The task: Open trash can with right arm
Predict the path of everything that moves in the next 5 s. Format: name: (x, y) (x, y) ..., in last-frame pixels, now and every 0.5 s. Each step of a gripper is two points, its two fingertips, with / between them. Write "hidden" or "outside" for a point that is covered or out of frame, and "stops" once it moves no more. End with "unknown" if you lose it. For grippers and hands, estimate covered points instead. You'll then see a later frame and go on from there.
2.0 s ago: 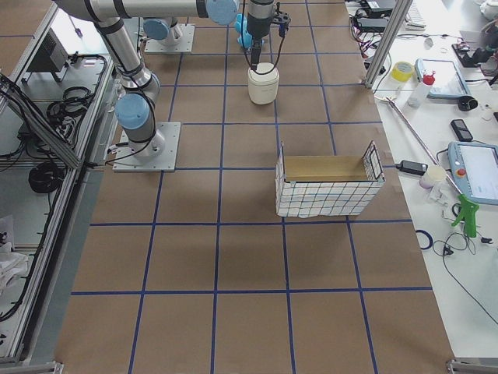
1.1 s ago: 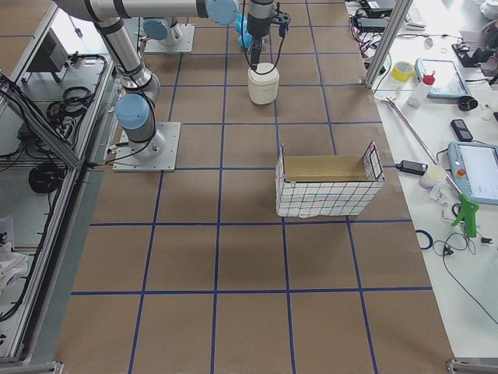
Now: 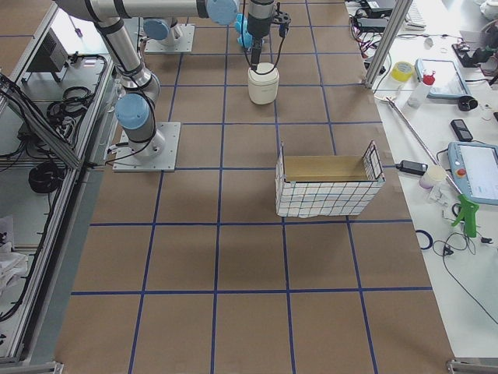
robot's right gripper: (255, 54)/(253, 71) (255, 54)/(253, 71) (255, 55)/(253, 71) (255, 55)/(253, 71) (255, 55)/(253, 71) (256, 54)/(253, 70) (257, 63)/(257, 68) (262, 66)/(262, 67) (264, 70)/(264, 70) (261, 76)/(261, 76) (263, 78)/(263, 78)

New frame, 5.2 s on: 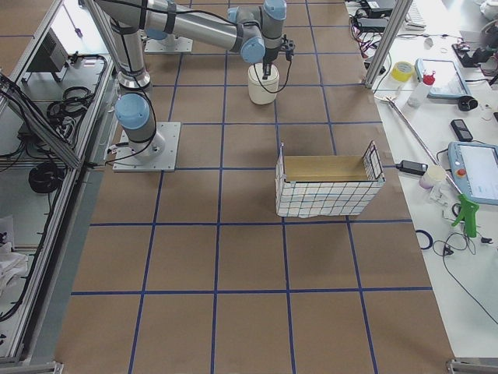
robot's right gripper: (263, 79)/(263, 79) (263, 80)/(263, 80) (263, 81)/(263, 81) (263, 81)/(263, 81) (265, 73)/(265, 74) (270, 61)/(270, 70) (268, 58)/(267, 73) (260, 55)/(258, 71) (258, 52)/(255, 67) stops

